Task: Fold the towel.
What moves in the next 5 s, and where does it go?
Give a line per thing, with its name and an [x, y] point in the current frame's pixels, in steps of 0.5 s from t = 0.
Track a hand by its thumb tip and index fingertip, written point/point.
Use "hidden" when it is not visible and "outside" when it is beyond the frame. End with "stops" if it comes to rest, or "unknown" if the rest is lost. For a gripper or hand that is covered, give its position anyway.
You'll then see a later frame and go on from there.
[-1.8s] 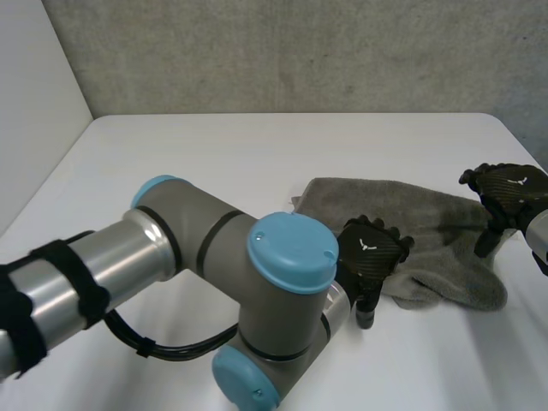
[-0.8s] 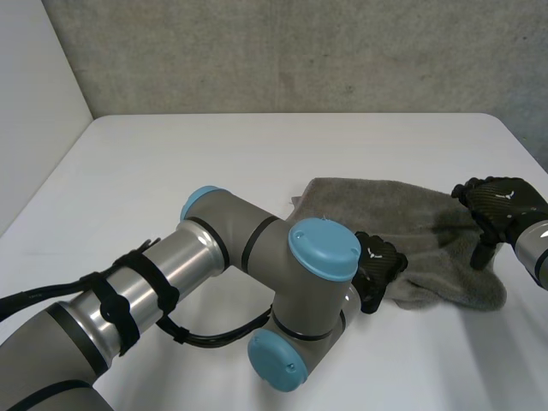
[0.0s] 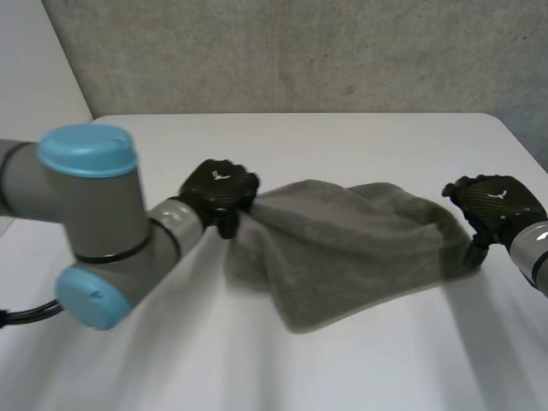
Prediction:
gray towel: [344, 248] [278, 249] [275, 251] [274, 251] [274, 251] [266, 251] [260, 239] [267, 222] [271, 163] [273, 118] [279, 208]
left robot hand: [229, 234]/[248, 205] [143, 231]/[163, 184] [152, 291]/[182, 218] [169, 318]/[205, 254] [188, 328]/[225, 275] [198, 339]/[230, 293] [185, 308]/[211, 272] [151, 216]/[171, 188] [153, 148]/[171, 122] [167, 127]/[184, 99] [167, 262]/[198, 229]
right robot hand: [472, 262]/[445, 193] [441, 275]/[406, 200] [424, 313]/[379, 240] [406, 315]/[368, 258] [398, 303]/[368, 266] [406, 284]/[380, 250] [415, 261]/[391, 226] [423, 214]/[393, 184] [412, 166]/[382, 136] [400, 152]/[371, 118] [407, 277]/[374, 240]

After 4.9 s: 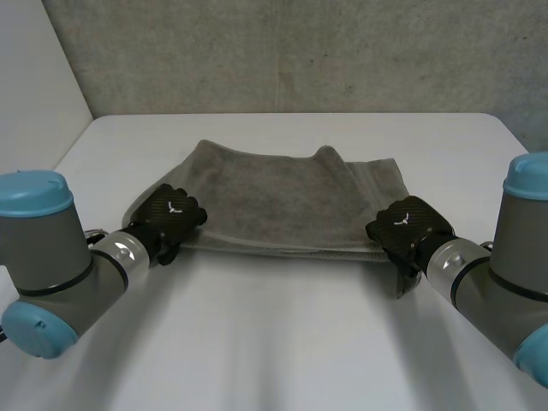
gray towel: [279, 207] [279, 211] [284, 207] [288, 204] [288, 207] [284, 193] [278, 165] [278, 174] [277, 184] [277, 195] [280, 212]
left robot hand: [165, 260]/[198, 226] [185, 268]/[216, 233] [183, 249]/[206, 216] [161, 233]/[179, 200] [132, 230]/[148, 196] [115, 205]/[128, 171] [99, 163]/[110, 127] [112, 178]/[124, 144] [125, 193]/[138, 161] [136, 206]/[151, 173] [142, 212]/[159, 169]
right robot hand: [408, 274]/[374, 237] [412, 275]/[381, 238] [420, 268]/[393, 229] [425, 265]/[400, 226] [425, 272]/[401, 234] [448, 237]/[423, 199] [484, 162]/[459, 123] [465, 182]/[438, 146] [447, 203]/[417, 168] [431, 218]/[399, 185] [429, 214]/[397, 174]

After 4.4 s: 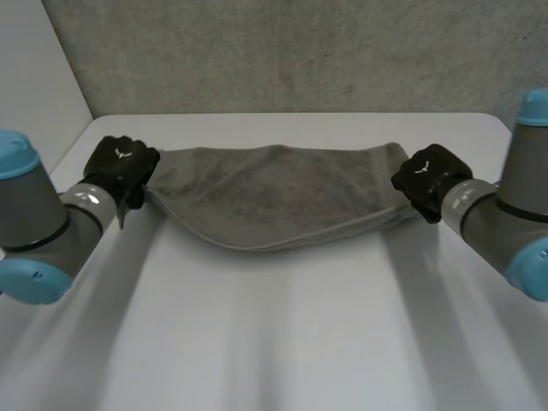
gray towel: [277, 192] [280, 208] [283, 225] [284, 235] [284, 235] [297, 235] [351, 247] [339, 246] [326, 249] [311, 245] [289, 243]
left robot hand: [135, 205]/[150, 174] [141, 211]/[158, 170] [146, 217]/[166, 167] [148, 229]/[170, 166] [147, 249]/[170, 170] [148, 253]/[172, 170] [145, 252]/[169, 168] [146, 253]/[171, 168] [149, 255]/[174, 170] [150, 255]/[174, 169] [171, 238]/[196, 149]
right robot hand: [432, 219]/[400, 187] [429, 215]/[397, 176] [427, 211]/[395, 166] [433, 228]/[400, 176] [453, 276]/[416, 215] [492, 258]/[465, 219] [451, 170]/[427, 133] [380, 211]/[349, 171] [418, 278]/[387, 235] [364, 265]/[334, 227] [296, 242]/[264, 191]

